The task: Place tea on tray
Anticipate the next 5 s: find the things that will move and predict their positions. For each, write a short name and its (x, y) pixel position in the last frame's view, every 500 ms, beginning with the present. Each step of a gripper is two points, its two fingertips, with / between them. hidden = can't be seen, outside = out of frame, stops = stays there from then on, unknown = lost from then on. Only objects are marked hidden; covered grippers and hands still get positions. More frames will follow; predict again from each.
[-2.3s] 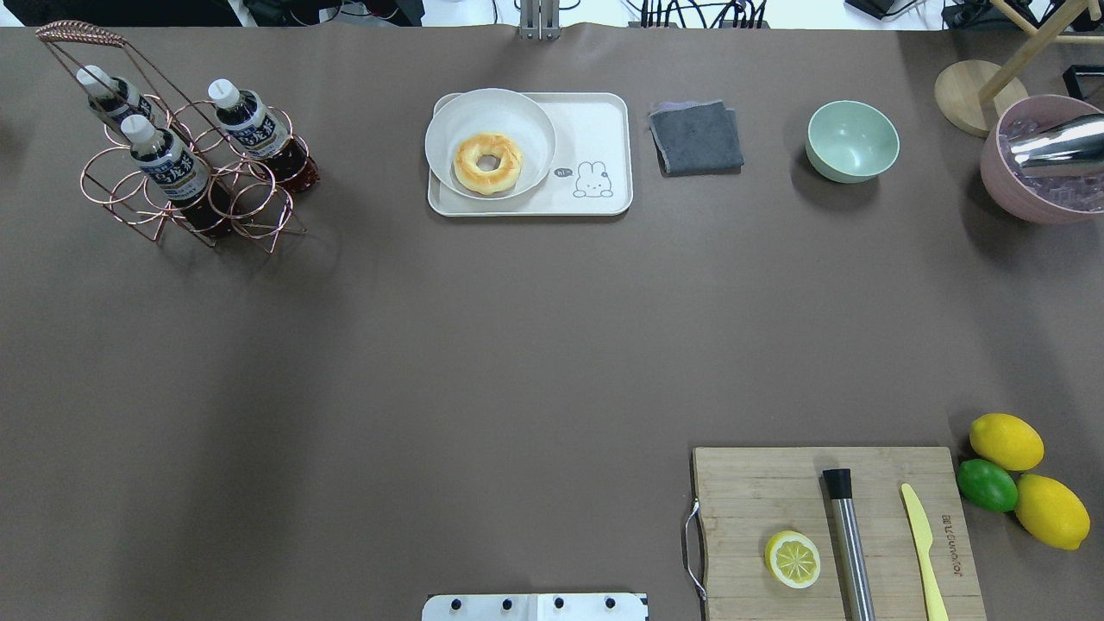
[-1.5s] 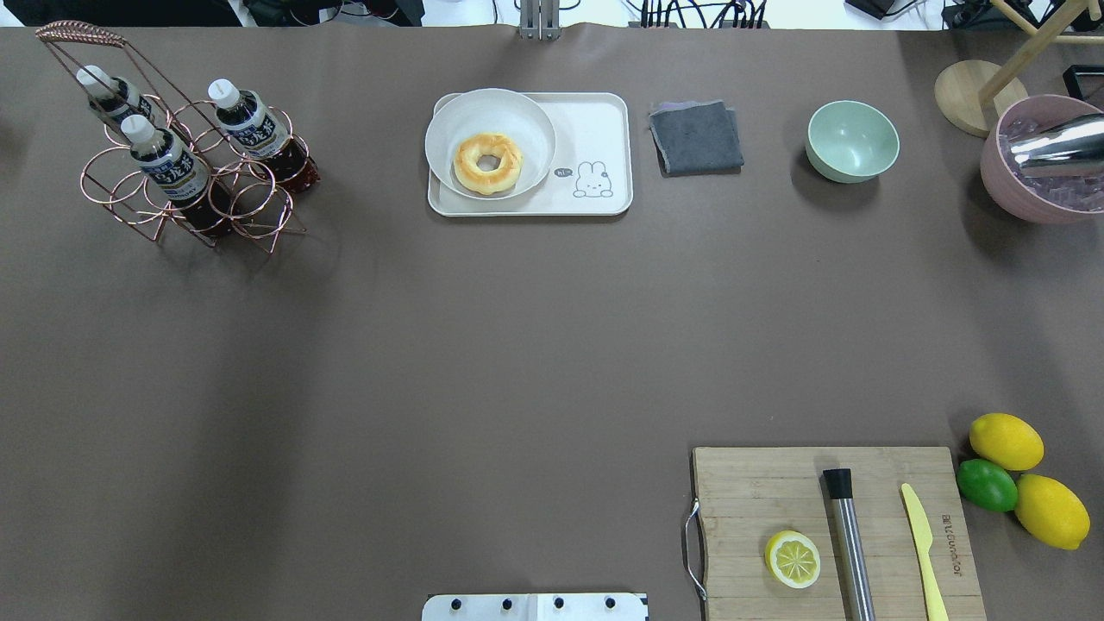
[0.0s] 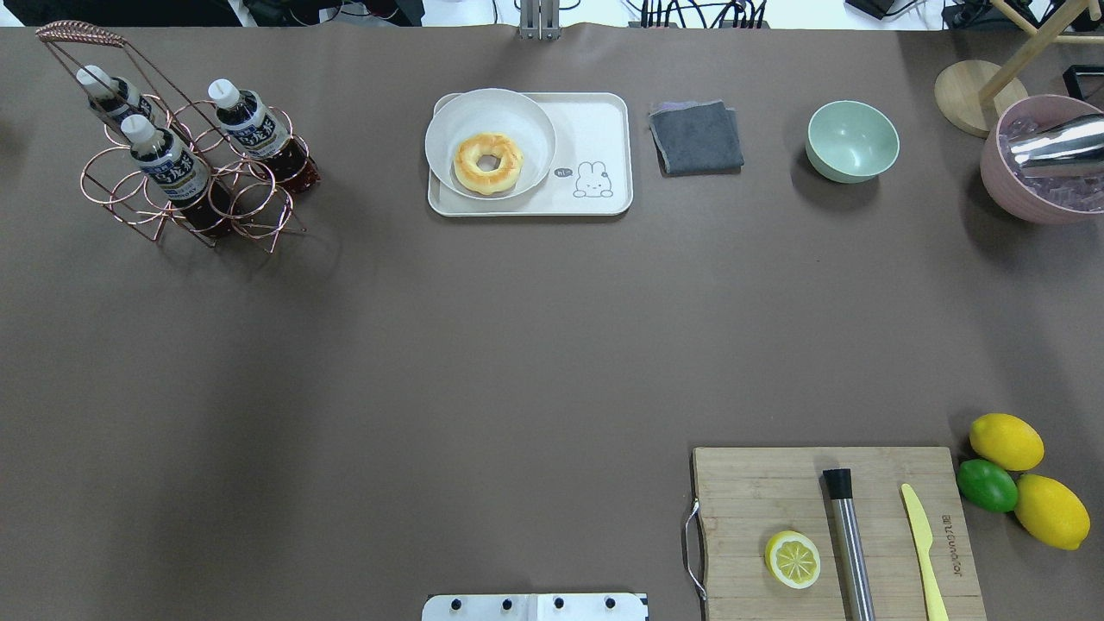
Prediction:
tea bottle with white cap: (179, 179) (179, 179) (179, 179) (179, 179) (179, 179) (179, 179) (179, 179) (179, 179) (179, 179) (168, 162) (155, 143)
robot's left gripper: outside outside (38, 161)/(112, 177) (103, 151)/(168, 173) (100, 140)/(162, 161) (102, 132)/(161, 151) (113, 131)/(162, 146) (115, 127)/(159, 140) (125, 124)/(154, 132) (115, 108)/(139, 113) (60, 42)/(87, 47)

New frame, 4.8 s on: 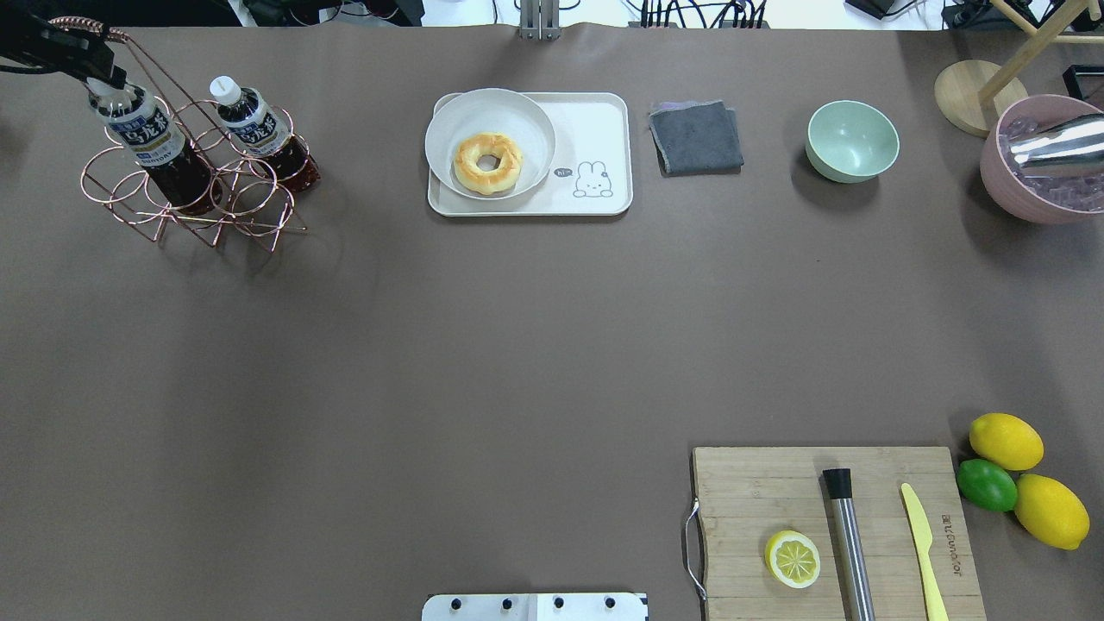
tea bottle with white cap: (159, 148) (152, 137) (119, 108) (330, 219) (463, 323) (521, 373) stops
robot's left gripper: (96, 77)/(121, 82) outside/(27, 9) (59, 52)/(91, 55) (292, 165)/(322, 167) (454, 289)/(482, 293) (498, 338)/(526, 342) (499, 341)/(539, 347) (471, 321)/(551, 335) (357, 243)/(432, 258) (222, 213)/(295, 222) (132, 210)/(209, 221)
robot's right gripper: outside outside outside outside outside outside outside (1097, 245)/outside (775, 273)/(853, 278) (540, 347)/(631, 355) (479, 384)/(569, 385)

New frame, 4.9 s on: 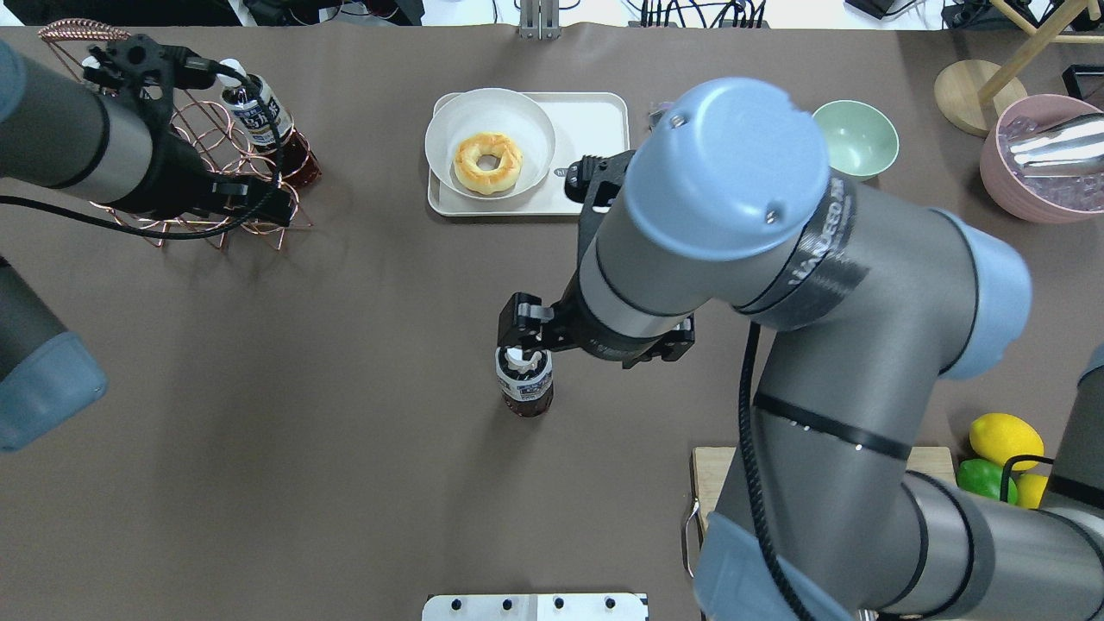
tea bottle with white cap: (526, 374) (526, 374) (526, 374) (526, 374) (533, 349) (542, 314) (561, 183) (585, 122) (596, 109) stops
robot's left gripper: (146, 212)/(221, 222) (114, 212)/(191, 221) (107, 216)/(185, 225) (107, 216)/(185, 225) (107, 217)/(185, 225) (79, 207)/(159, 213) (10, 196)/(96, 202) (3, 194)/(90, 199) stops
robot's right gripper: (481, 380)/(573, 382) (485, 383)/(569, 382) (485, 371)/(562, 367) (486, 353)/(553, 349) (503, 350)/(533, 348) (523, 279)/(553, 279) (549, 125)/(577, 125) (577, 63)/(602, 64) (583, 60)/(607, 60) (584, 66)/(609, 66) (571, 62)/(614, 62)

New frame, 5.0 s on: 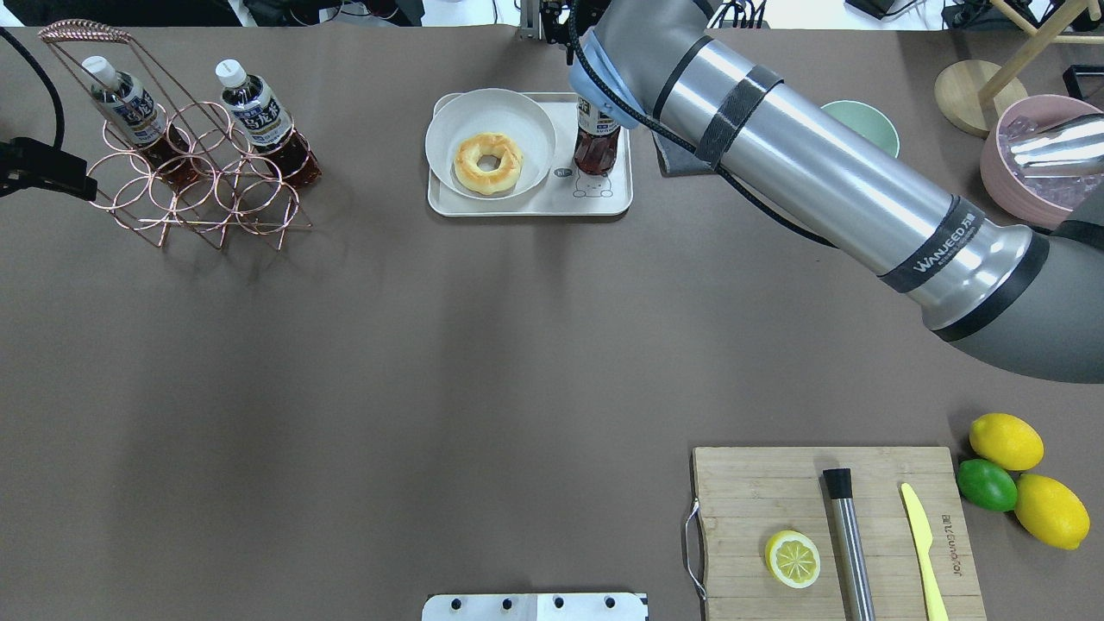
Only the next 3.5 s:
robot's left gripper: (3, 187)/(90, 192) outside/(49, 163) outside outside outside outside outside outside
robot's right gripper: (570, 62)/(614, 61) (651, 4)/(727, 6) (894, 99)/(972, 88) (1101, 194)/outside outside outside outside outside

